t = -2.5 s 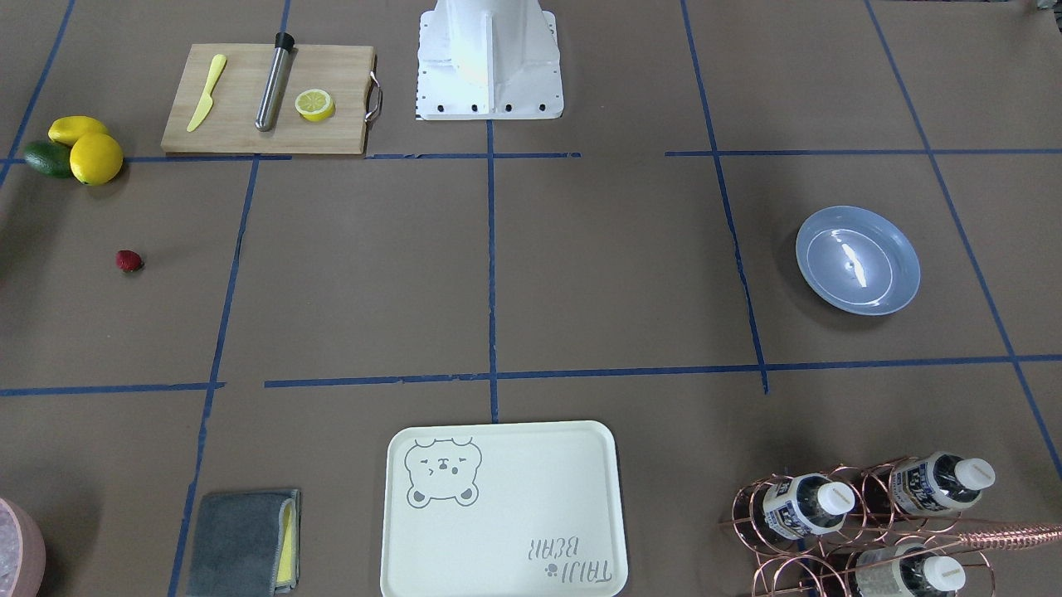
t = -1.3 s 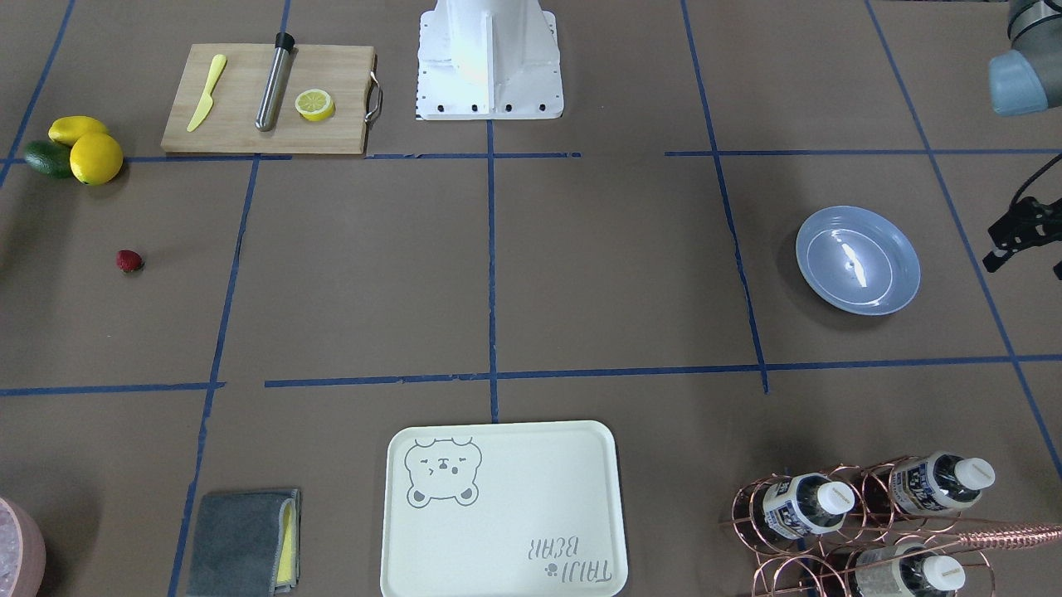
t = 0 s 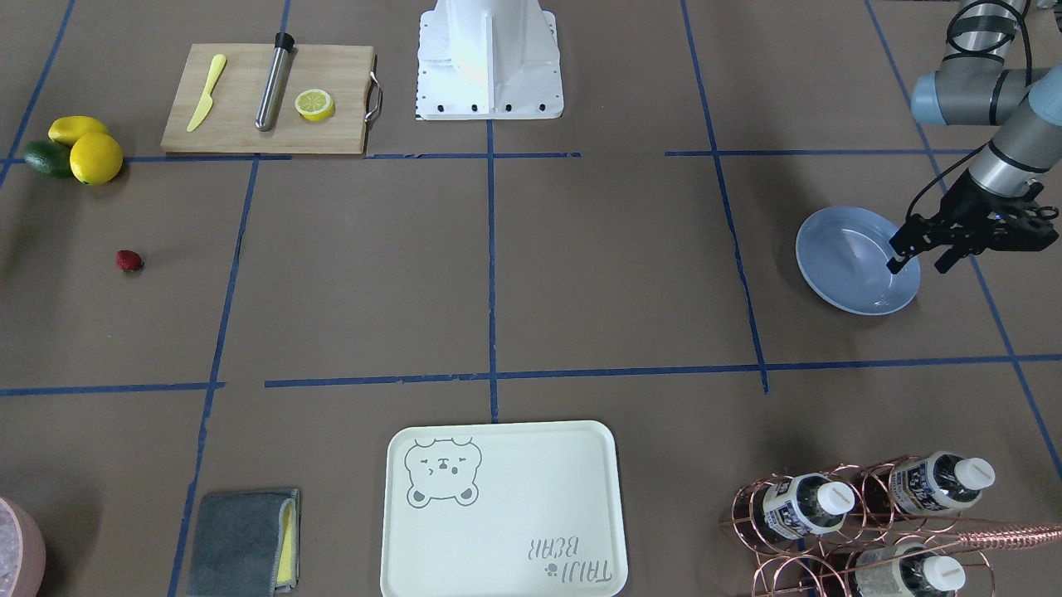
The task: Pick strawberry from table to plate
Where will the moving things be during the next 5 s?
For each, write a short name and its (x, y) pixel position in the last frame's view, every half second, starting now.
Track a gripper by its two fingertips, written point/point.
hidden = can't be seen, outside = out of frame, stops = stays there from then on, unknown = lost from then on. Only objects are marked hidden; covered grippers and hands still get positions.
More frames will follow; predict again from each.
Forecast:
blue plate: (858, 260) (858, 260) (847, 257) (829, 251) (798, 265) (756, 271) (646, 268) (536, 265) (506, 264) stops
robot's left gripper: (937, 269)/(892, 269) (925, 262)/(883, 261) (909, 261)/(897, 261) (892, 250)/(889, 250) (871, 247)/(868, 247) (744, 270)/(742, 270) (609, 252)/(606, 253) (570, 249)/(567, 249) (577, 243)/(552, 247) (626, 229)/(573, 236) (703, 239)/(643, 247)
robot's right gripper: outside outside outside outside outside outside outside outside outside outside (21, 226)/outside

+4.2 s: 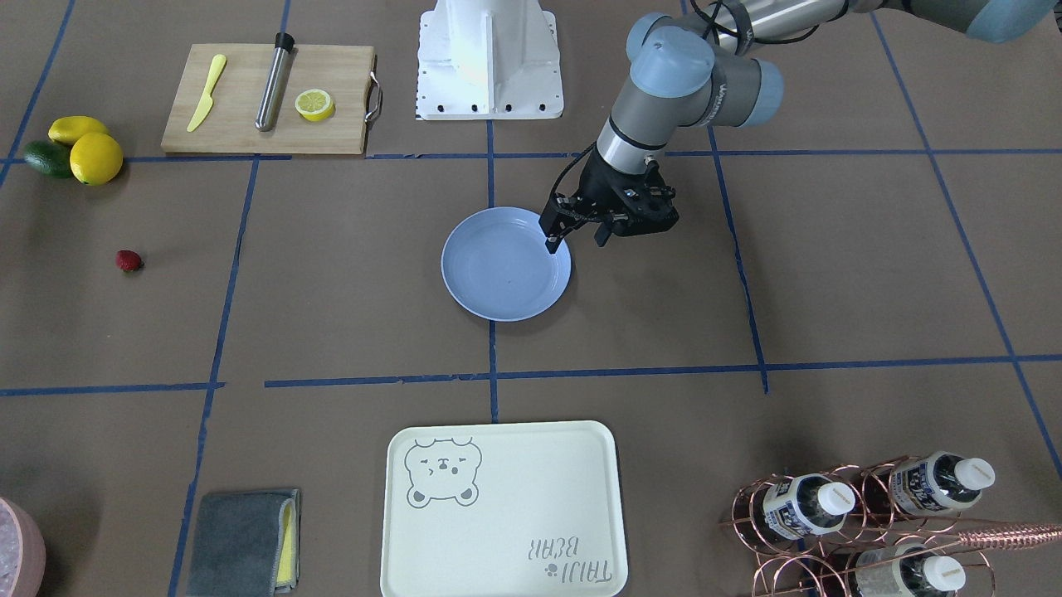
robot's left gripper: (597, 240)/(553, 246) (653, 231)/(598, 239) (732, 245)/(669, 252) (747, 246)/(683, 253) stops
robot's right gripper: outside outside (60, 235)/outside (115, 256)/(52, 260) (149, 266)/(89, 270) (160, 266)/(101, 270) (153, 268)/(101, 270) (149, 269)/(111, 271) (148, 269)/(116, 271) (149, 268)/(115, 269) (146, 266)/(127, 267)

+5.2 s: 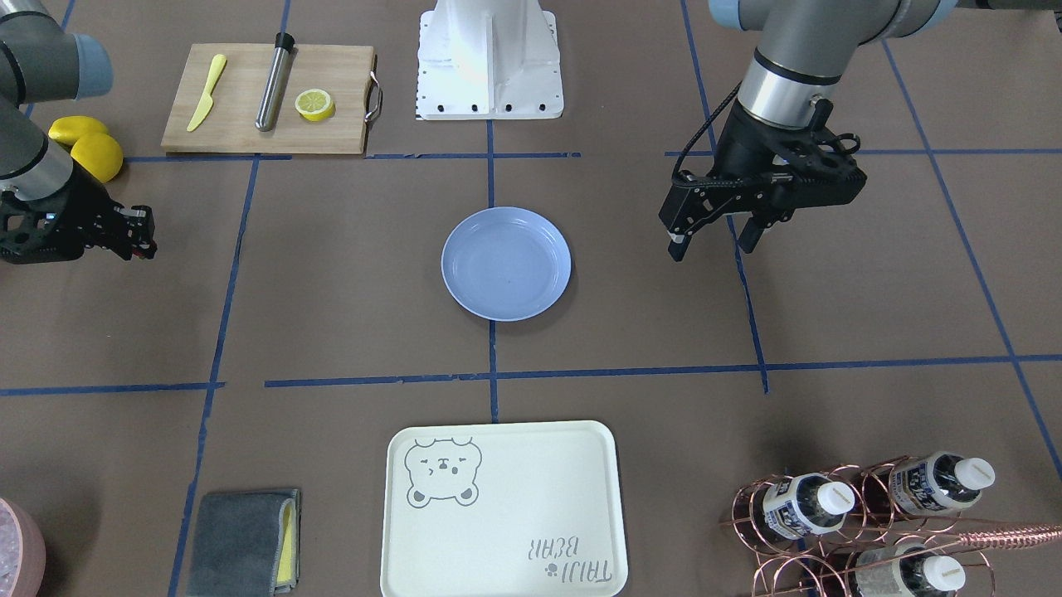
red strawberry: (136, 247) (251, 238) (365, 229) (425, 224) hidden hidden hidden hidden (508, 274) stops
robot's left gripper: (742, 248)/(677, 255) (744, 249)/(679, 255) (767, 260)/(699, 263) (842, 283)/(768, 283) (933, 302)/(851, 300) (937, 306)/(856, 304) (936, 308)/(856, 306) (938, 311)/(857, 309) (956, 314)/(874, 311) (1059, 329)/(969, 320) outside
robot's right gripper: (152, 256)/(133, 257) (201, 223)/(179, 223) (358, 227)/(336, 225) (489, 253)/(469, 250) (515, 272)/(497, 270) (517, 278)/(499, 275) (517, 281)/(498, 278) (534, 271)/(490, 265) (446, 235)/(377, 228) (256, 253)/(174, 257) (61, 245)/outside

